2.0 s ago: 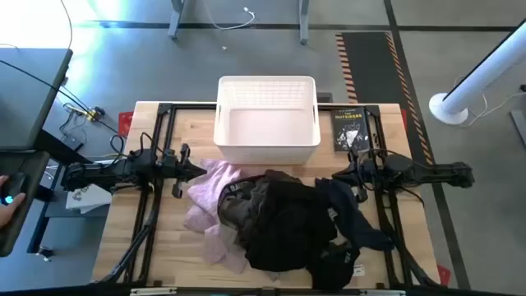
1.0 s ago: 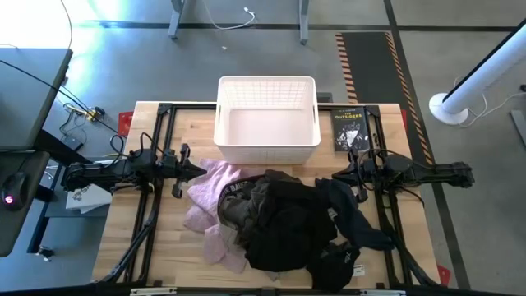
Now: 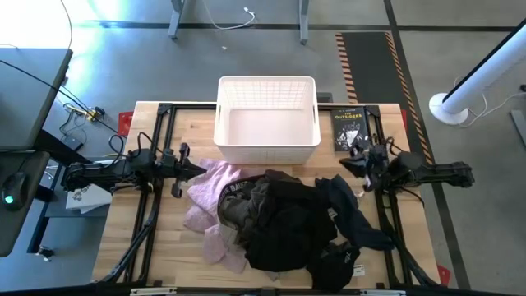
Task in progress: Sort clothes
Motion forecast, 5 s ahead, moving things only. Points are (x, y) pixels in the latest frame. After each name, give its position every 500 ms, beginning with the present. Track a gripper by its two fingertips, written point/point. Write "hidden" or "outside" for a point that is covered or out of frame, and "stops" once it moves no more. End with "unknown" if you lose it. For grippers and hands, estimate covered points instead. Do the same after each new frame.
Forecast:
small black garment: (332, 265) (332, 265) (332, 265) (332, 265) (332, 265) (332, 265) (332, 265) (325, 258) (312, 235) (288, 155) (282, 115)
robot's left gripper: (206, 171)/(206, 171) (202, 163)/(202, 163) (200, 155)/(200, 155) (194, 148)/(194, 148) (193, 140)/(193, 140) stops
robot's right gripper: (340, 160)/(340, 160) (364, 177)/(364, 177) (357, 198)/(357, 198) (332, 241)/(331, 240) (334, 270)/(334, 270) (335, 264)/(335, 252) (324, 259)/(322, 248) (349, 271)/(349, 270) (318, 200)/(318, 199) (297, 79)/(298, 79) (283, 102)/(283, 102)

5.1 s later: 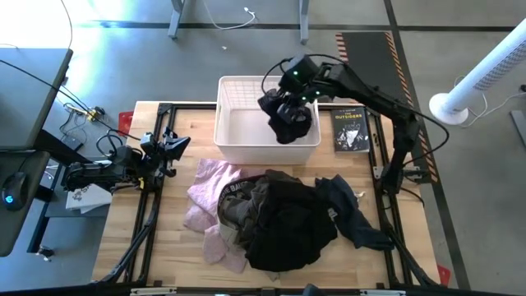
small black garment: (287, 118) (273, 131) (273, 131) (273, 131) (273, 131) (273, 131) hidden hidden hidden (273, 131) hidden
large black garment: (288, 227) (288, 227) (288, 227) (288, 227) (288, 227) (288, 229) (290, 182) (291, 135) (291, 98) (282, 102) (269, 132)
robot's right gripper: (281, 105)/(282, 103) (288, 115)/(291, 109) (299, 206)/(297, 197) (304, 228)/(301, 219) (297, 226)/(294, 214) (290, 225)/(287, 212) (287, 226)/(287, 225) (289, 159)/(289, 159) outside (280, 37)/(280, 36) (269, 111)/(269, 111)

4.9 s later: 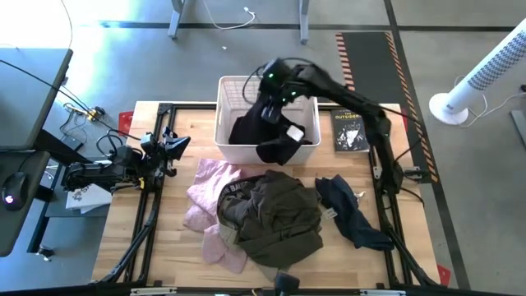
robot's right gripper: (267, 106)/(267, 106) (277, 119)/(278, 116) (285, 109)/(288, 101) (288, 204)/(283, 195) (285, 129)/(286, 119) (276, 118)/(279, 110) (276, 133)/(278, 127) (273, 112)/(275, 104) (304, 180)/(301, 168) (334, 190)/(335, 180) (340, 198)/(345, 188)

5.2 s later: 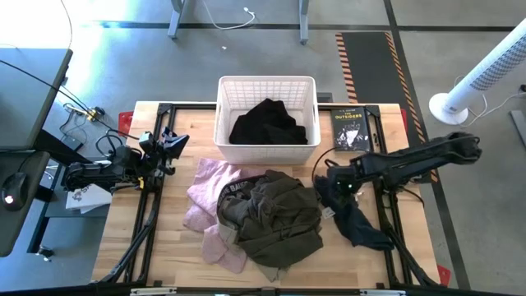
navy blue garment: (351, 215) (352, 216) (324, 176) (285, 136) (251, 116) (249, 120) stops
robot's right gripper: (335, 202)/(342, 192) (338, 202)/(339, 200) (324, 186)/(324, 185) (305, 60)/(306, 58) (248, 110)/(249, 109) (255, 108)/(258, 103) (261, 136)/(261, 128) (285, 213)/(282, 205) (284, 222)/(281, 214) (273, 209)/(271, 198) (270, 203)/(269, 191)

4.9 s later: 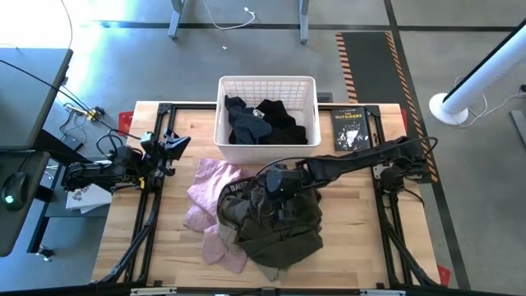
dark olive garment: (277, 219) (277, 219) (284, 224) (284, 225) (287, 227) (288, 231) (287, 231) (282, 231) (278, 210) (283, 224) (283, 224)
robot's right gripper: (270, 205)/(269, 194) (273, 208)/(270, 189) (292, 223)/(287, 212) (281, 205)/(280, 203) (284, 190)/(283, 186) (277, 222)/(274, 212) (271, 228)/(269, 215) (261, 207)/(261, 205) (283, 167)/(283, 164) (280, 222)/(279, 219) (279, 242)/(277, 236)

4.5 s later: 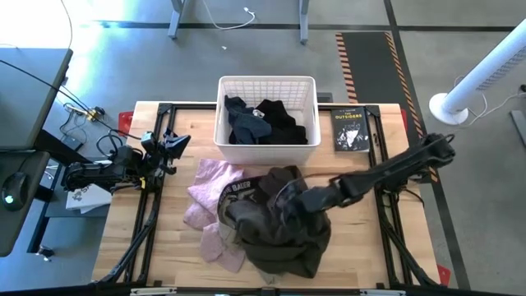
dark olive garment: (283, 224) (283, 224) (283, 224) (277, 212) (279, 211) (286, 193) (293, 90) (274, 120) (274, 123) stops
khaki boxer briefs: (258, 228) (258, 228) (258, 228) (253, 217) (254, 217) (255, 232) stops
robot's right gripper: (280, 222)/(279, 219) (279, 242)/(277, 236) (278, 254)/(269, 234) (267, 230)/(262, 216) (271, 232)/(269, 228) (295, 167)/(294, 161) (287, 40)/(289, 36) (272, 100)/(277, 93) (274, 77)/(281, 67) (267, 107)/(272, 98) (272, 119)/(275, 112)

